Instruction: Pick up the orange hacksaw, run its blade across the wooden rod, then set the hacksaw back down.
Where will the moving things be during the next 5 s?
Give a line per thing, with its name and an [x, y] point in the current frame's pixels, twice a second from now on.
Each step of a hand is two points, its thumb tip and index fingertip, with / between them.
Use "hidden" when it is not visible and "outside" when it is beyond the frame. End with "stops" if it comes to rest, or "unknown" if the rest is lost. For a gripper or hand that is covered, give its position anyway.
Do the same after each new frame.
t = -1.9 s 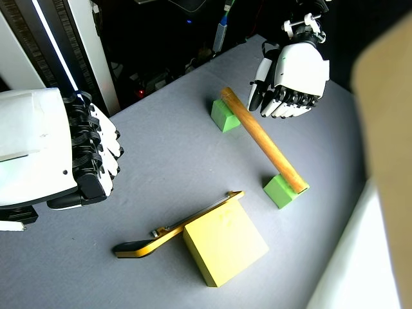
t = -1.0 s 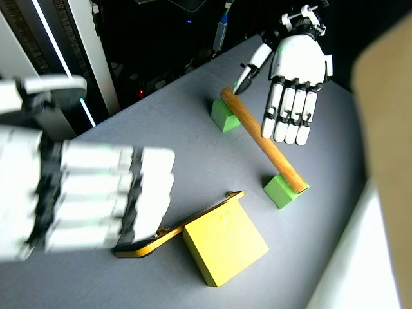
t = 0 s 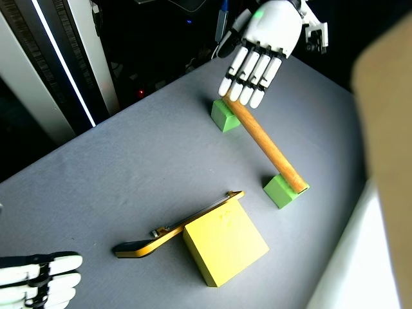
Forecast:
orange hacksaw: [176, 229] [176, 229] [176, 229] [176, 229] [176, 229] [176, 229] [176, 229] [176, 229] [176, 229] [176, 227] [174, 220]
left robot hand: [1, 207]/[82, 260] [10, 229]/[85, 290] [32, 239]/[100, 299] [64, 240]/[124, 295] [100, 235]/[153, 286] [120, 227]/[172, 274] [133, 220]/[185, 265] [144, 213]/[196, 259] [145, 214]/[198, 258] [145, 221]/[193, 252] [143, 221]/[175, 228]
right robot hand: [219, 57]/[221, 95] [224, 52]/[224, 90] [227, 48]/[226, 87] [228, 46]/[226, 86] [226, 49]/[225, 89] [223, 52]/[222, 93] [223, 54]/[221, 95] [224, 55]/[221, 95] stops

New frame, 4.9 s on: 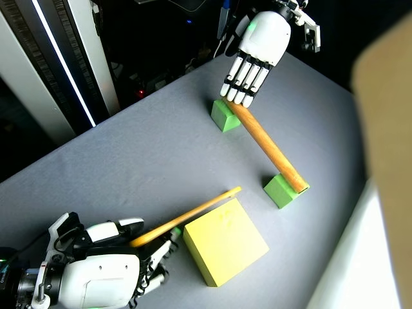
orange hacksaw: [175, 222] [169, 210] [165, 200] [172, 190] [186, 176] [199, 172] [211, 167] [233, 161] [244, 148] [245, 141] [235, 140]
left robot hand: [143, 222]/[178, 230] [141, 218]/[167, 219] [139, 212]/[160, 210] [140, 202]/[167, 200] [158, 188]/[183, 186] [177, 177]/[205, 175] [196, 166]/[227, 164] [211, 165]/[246, 162] [210, 152]/[245, 157] [208, 142]/[240, 151] [206, 141]/[231, 149]

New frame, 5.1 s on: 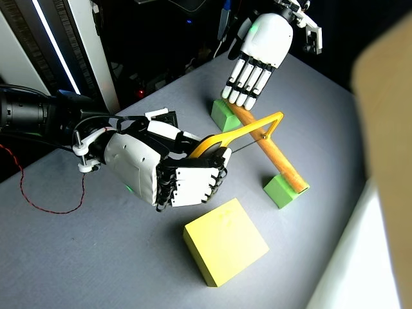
orange hacksaw: [233, 140] [238, 146] [242, 146] [250, 141] [264, 136] [268, 134] [254, 136] [235, 139] [210, 142] [185, 145] [166, 153]
left robot hand: [206, 142]/[229, 149] [207, 147]/[228, 155] [211, 146]/[229, 152] [220, 143]/[237, 148] [238, 139]/[255, 143] [244, 137]/[261, 140] [227, 141]/[243, 145] [206, 142]/[222, 147] [180, 139]/[196, 146] [153, 136]/[171, 146] [139, 146]/[151, 155]

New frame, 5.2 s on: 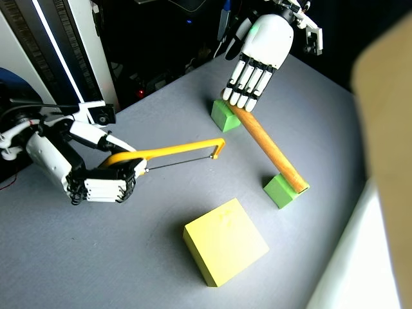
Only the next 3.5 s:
orange hacksaw: [160, 157] [152, 170] [151, 178] [161, 200] stops
left robot hand: [136, 153]/[145, 161] [128, 166]/[133, 175] [124, 166]/[126, 187] [127, 152]/[123, 227] [141, 121]/[153, 218] [164, 68]/[222, 120] [140, 71]/[158, 82] [120, 76]/[121, 84]
right robot hand: [227, 59]/[225, 100] [227, 59]/[225, 100] [227, 60]/[225, 100] [227, 60]/[226, 101] [228, 65]/[231, 107] [227, 79]/[242, 123] [221, 81]/[232, 100] [220, 80]/[231, 89]

